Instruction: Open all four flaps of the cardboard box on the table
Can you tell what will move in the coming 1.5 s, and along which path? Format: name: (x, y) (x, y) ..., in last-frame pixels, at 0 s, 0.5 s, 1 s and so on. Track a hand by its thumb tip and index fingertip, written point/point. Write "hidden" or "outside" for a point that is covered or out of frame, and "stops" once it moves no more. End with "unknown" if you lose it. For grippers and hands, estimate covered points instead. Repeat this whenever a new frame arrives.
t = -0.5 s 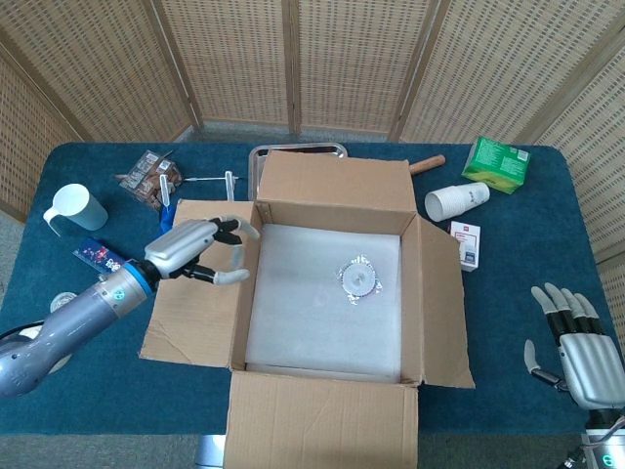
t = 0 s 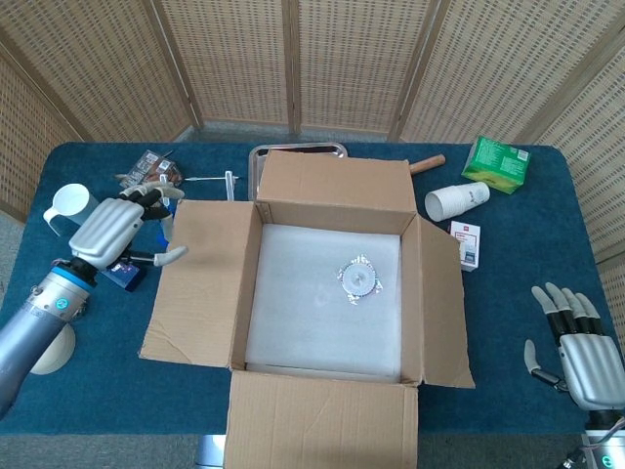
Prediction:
left robot hand: (186, 249)/(168, 239) (120, 274)/(114, 244) (93, 306)/(92, 266) (95, 326)/(94, 284)
right robot hand: (528, 341)/(534, 288) (531, 339)/(537, 286) (536, 341)/(544, 286) (543, 343)/(555, 287)

